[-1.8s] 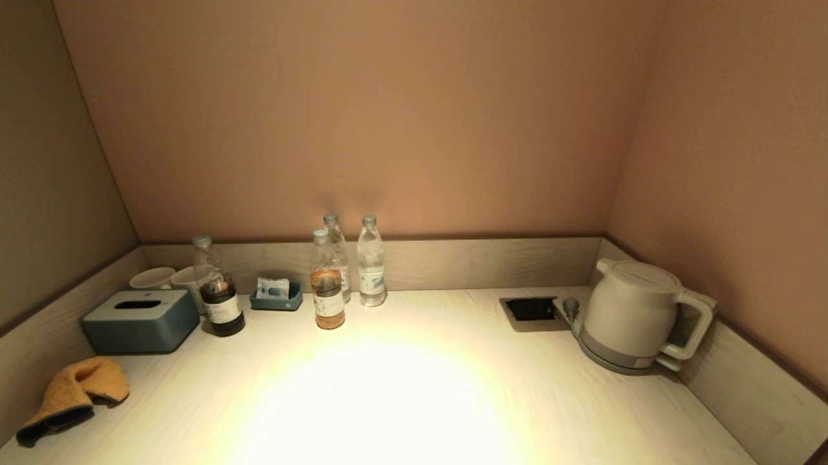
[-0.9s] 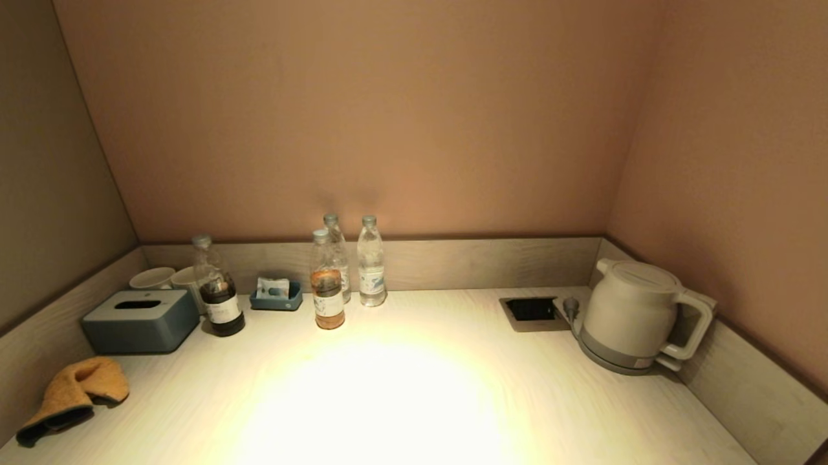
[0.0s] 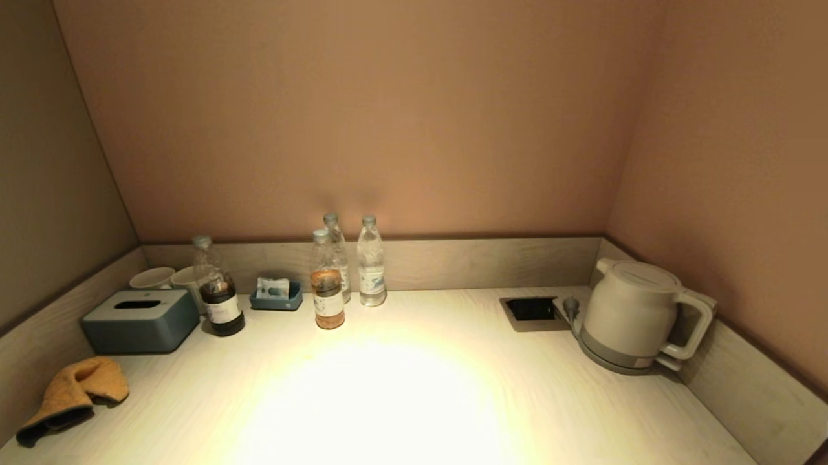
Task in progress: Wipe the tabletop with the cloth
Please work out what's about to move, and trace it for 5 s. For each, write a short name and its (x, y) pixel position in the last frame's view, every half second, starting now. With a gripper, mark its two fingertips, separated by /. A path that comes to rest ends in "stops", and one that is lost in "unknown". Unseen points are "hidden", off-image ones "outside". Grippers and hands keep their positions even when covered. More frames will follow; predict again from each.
orange cloth: (75, 397) (75, 397) (75, 397) (75, 397) (74, 398) (74, 399) (74, 402) (74, 391) (86, 349) (141, 298) (240, 311)
robot's left gripper: outside/(2, 401) (83, 345)/(86, 344) (71, 365)/(74, 365) (76, 374)/(98, 367) (66, 375)/(120, 359) (69, 377)/(131, 358) (88, 374)/(119, 365) (99, 363)/(102, 363) (88, 334)/(92, 333) (150, 259)/(153, 258) (238, 272)/(241, 271)

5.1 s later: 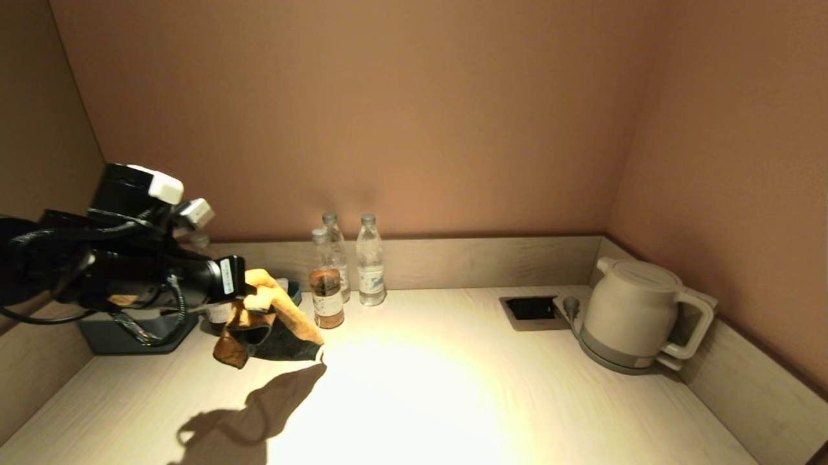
orange cloth: (267, 322) (293, 335) (294, 343) (294, 350) (300, 362) (326, 382) (343, 401) (352, 416) (354, 422) (344, 429) (310, 431)
robot's left gripper: (259, 279)/(262, 279) (299, 299)/(301, 298) (294, 309)/(297, 309) (299, 323)/(301, 323) (315, 338)/(317, 338) (344, 355)/(346, 356) (368, 371)/(371, 371) (378, 385)/(380, 386) (381, 408)/(383, 408) (380, 426)/(383, 426) (332, 408)/(335, 408)

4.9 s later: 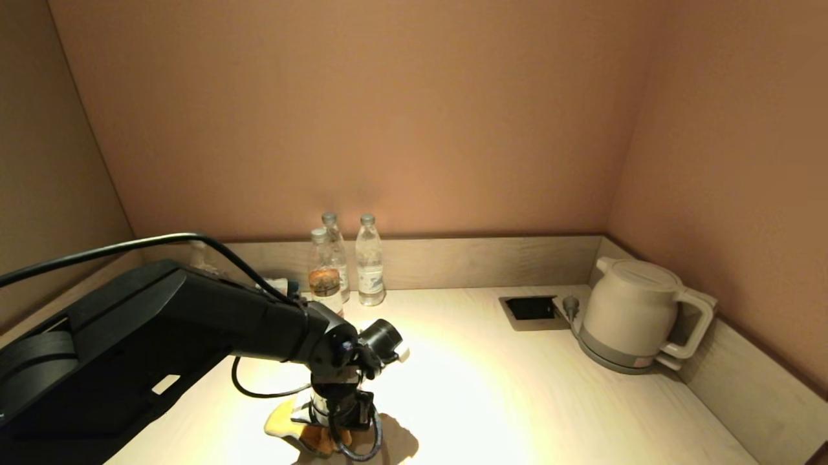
orange cloth: (314, 425) (297, 447) (285, 462) hidden (408, 459) (411, 461) hidden hidden hidden (326, 457) (325, 412)
robot's left gripper: (342, 411)/(344, 411) (309, 419)/(312, 419) (338, 450)/(341, 451) (392, 448)/(395, 449) (430, 420)/(433, 420) (440, 427)/(443, 427) outside outside (380, 455)/(383, 456) (334, 443)/(337, 443) (342, 389)/(344, 389)

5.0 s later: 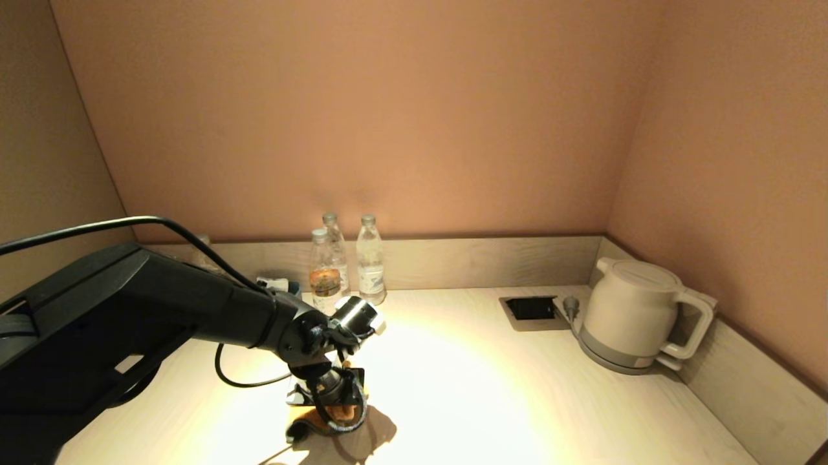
orange cloth: (325, 412) (338, 387) (370, 396) (403, 407) (425, 448) (401, 437) (351, 419) (303, 400) (280, 391) (315, 390) (358, 390)
robot's left gripper: (342, 389)/(344, 389) (357, 365)/(359, 365) (378, 360)/(380, 360) (427, 389)/(429, 389) (460, 428)/(463, 429) (412, 437)/(415, 437) (321, 420)/(323, 420) (262, 391)/(265, 391) (245, 377)/(247, 376) (294, 364)/(296, 364) (351, 379)/(353, 379)

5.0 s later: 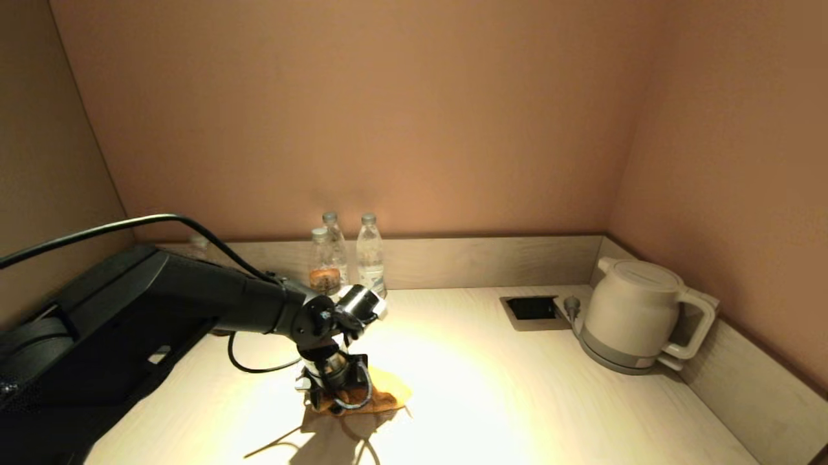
orange cloth: (358, 390) (374, 412) (390, 435) (332, 439) (237, 397) (166, 329) (75, 288) (73, 293) (69, 297) (64, 301) (69, 306)
robot's left gripper: (351, 379)/(353, 379) (401, 418)/(404, 418) (370, 457)/(372, 458) (289, 438)/(292, 438) (197, 360)/(199, 359) (143, 286)/(146, 285) (30, 225)/(33, 223) (27, 236)/(31, 235) (11, 238)/(15, 237) (19, 249)/(23, 249) (22, 261)/(39, 258)

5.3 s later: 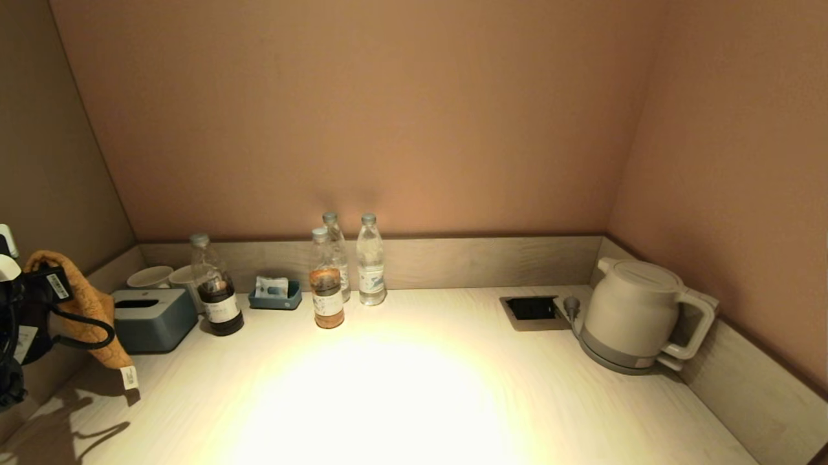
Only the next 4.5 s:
orange cloth: (80, 310) (86, 311) (100, 359) (103, 372) stops
robot's left gripper: (8, 264)/(53, 254) outside/(65, 256) (1, 289)/(78, 269) (2, 297)/(82, 274) outside/(75, 238) (5, 227)/(79, 190) (21, 248)/(91, 202) (31, 291)/(79, 270) (44, 324)/(46, 323) (17, 307)/(19, 307)

